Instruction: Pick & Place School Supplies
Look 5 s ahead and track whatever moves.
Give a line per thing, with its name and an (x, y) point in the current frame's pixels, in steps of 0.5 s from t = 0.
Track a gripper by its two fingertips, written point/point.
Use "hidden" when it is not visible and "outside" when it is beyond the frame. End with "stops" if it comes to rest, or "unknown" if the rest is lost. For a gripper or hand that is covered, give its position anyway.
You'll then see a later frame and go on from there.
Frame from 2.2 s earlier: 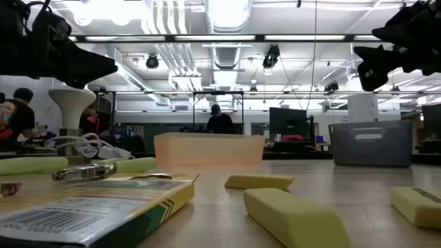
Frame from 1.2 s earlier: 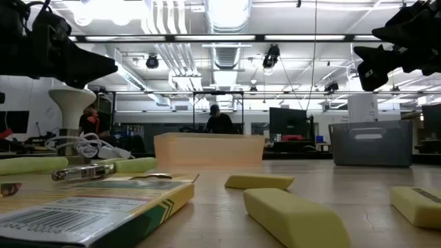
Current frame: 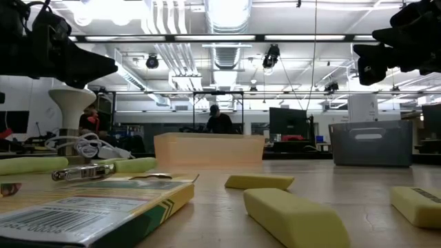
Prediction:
robot's right gripper: (373, 36)/(356, 48) (373, 36)/(356, 48) (373, 37)/(356, 49) (371, 42)/(354, 55) (351, 6)/(335, 22) (306, 4)/(302, 19) (301, 48)/(302, 62) (273, 59)/(277, 73) (250, 83)/(258, 93) (277, 118)/(284, 128) (302, 152)/(294, 149)

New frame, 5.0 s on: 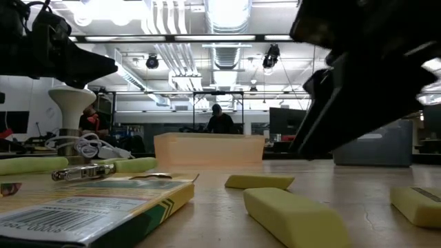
yellow eraser: (259, 182) (259, 182) (258, 182) (256, 183) (255, 183) (248, 149) (263, 76) (300, 43) hidden hidden hidden
robot's right gripper: (302, 152)/(294, 149) (270, 115)/(271, 122) (274, 171)/(275, 168) (270, 180)/(272, 177) (272, 182)/(272, 180) (269, 168)/(269, 167) (266, 74)/(268, 78) (382, 9)/(375, 16) outside outside outside

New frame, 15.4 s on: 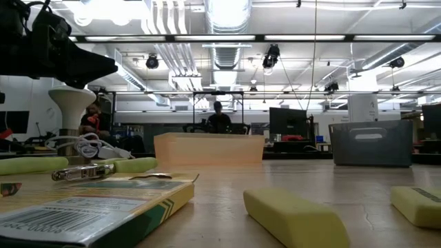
robot's right gripper: outside outside outside outside outside outside outside outside outside (412, 54)/(385, 53) (433, 89)/(381, 84)

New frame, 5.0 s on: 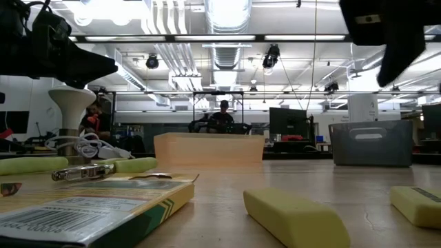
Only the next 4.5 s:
yellow eraser with black lettering: (424, 206) (424, 206) (424, 206) (423, 208) (424, 209) (426, 200) (405, 155) (384, 110) (436, 59) hidden
robot's right gripper: (433, 89)/(381, 84) (426, 71)/(373, 79) (436, 152)/(375, 147) outside/(382, 194) outside/(412, 210) outside/(422, 212) outside/(419, 206) (388, 116)/(367, 119) outside outside

